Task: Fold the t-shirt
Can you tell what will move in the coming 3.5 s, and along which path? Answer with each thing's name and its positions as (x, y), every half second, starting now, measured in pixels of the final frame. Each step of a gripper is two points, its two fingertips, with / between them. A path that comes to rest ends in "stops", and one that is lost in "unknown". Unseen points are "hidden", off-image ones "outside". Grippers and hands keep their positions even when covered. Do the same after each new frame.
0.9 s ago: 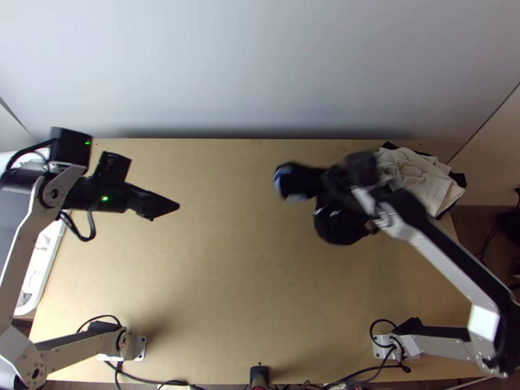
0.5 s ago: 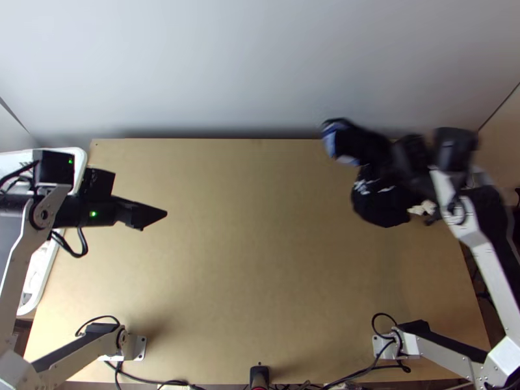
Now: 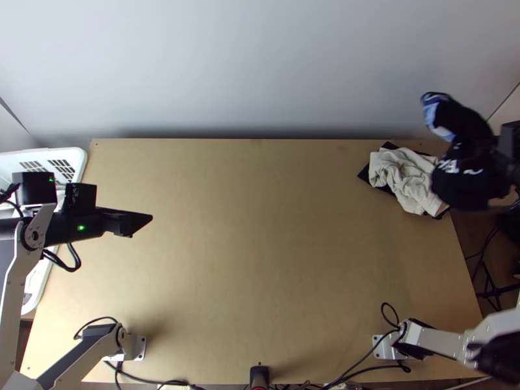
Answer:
black printed t-shirt: (466, 158) (441, 164) (420, 169) stops
robot's left gripper: (130, 216)/(152, 219) (117, 223)/(140, 224) (113, 226)/(137, 225) (113, 230)/(138, 232) (109, 229)/(137, 234) (97, 229)/(129, 233) (96, 238)/(128, 239) (99, 240)/(129, 240)
robot's right gripper: (468, 135)/(472, 134) (448, 138)/(450, 137) (403, 166)/(405, 165) (396, 170)/(421, 165) (377, 167)/(407, 157) (352, 215)/(383, 203) (357, 238)/(389, 228) (357, 246)/(389, 238)

